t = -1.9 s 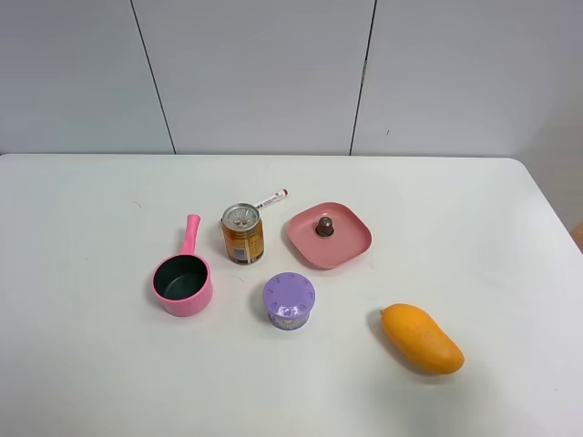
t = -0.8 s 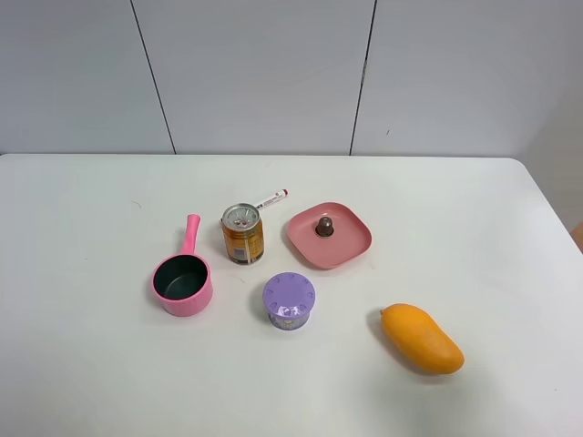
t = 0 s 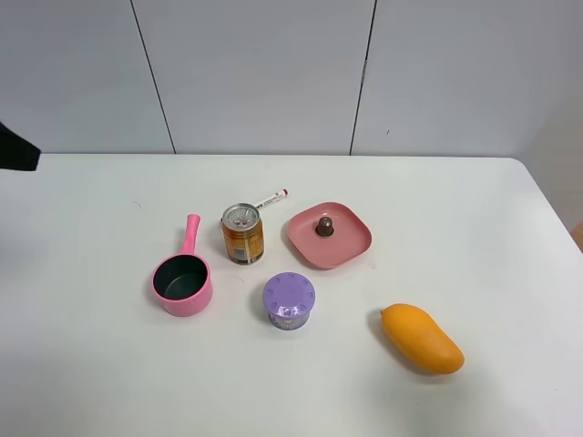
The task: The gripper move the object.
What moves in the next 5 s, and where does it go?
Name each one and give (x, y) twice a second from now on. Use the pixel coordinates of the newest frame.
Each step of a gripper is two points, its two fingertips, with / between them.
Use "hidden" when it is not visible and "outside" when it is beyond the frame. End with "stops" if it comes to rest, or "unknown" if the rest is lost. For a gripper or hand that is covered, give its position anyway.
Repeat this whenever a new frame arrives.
gold drink can: (243, 234) (243, 234) (243, 234) (243, 234) (244, 233) (244, 233) (244, 232) (244, 232) (241, 234) (334, 201) (395, 222)
black robot gripper: (37, 162)/(32, 164) (163, 183)/(154, 183) (246, 213)/(233, 209) (258, 211)/(243, 206) (257, 219)/(240, 209) (256, 226)/(237, 213) (256, 231)/(236, 216) (258, 248)/(234, 227) (258, 244)/(229, 224) (355, 216)/(319, 193) (419, 244)/(380, 215)

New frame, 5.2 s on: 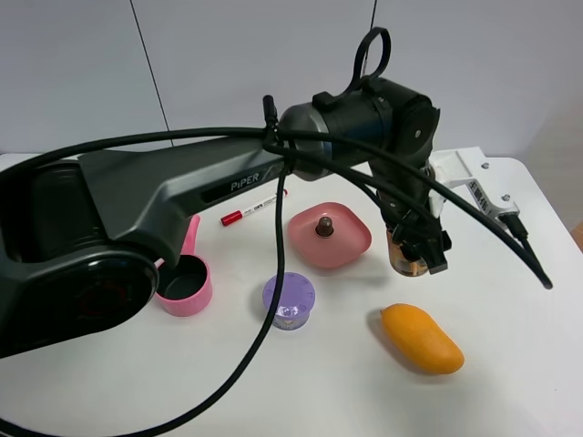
gold drink can: (412, 242) (383, 260) (379, 266) (375, 272) stops
black robot gripper: (437, 269)/(398, 235) (405, 290)/(373, 248) (404, 290)/(371, 250) (402, 290)/(369, 253) outside outside outside outside outside outside outside

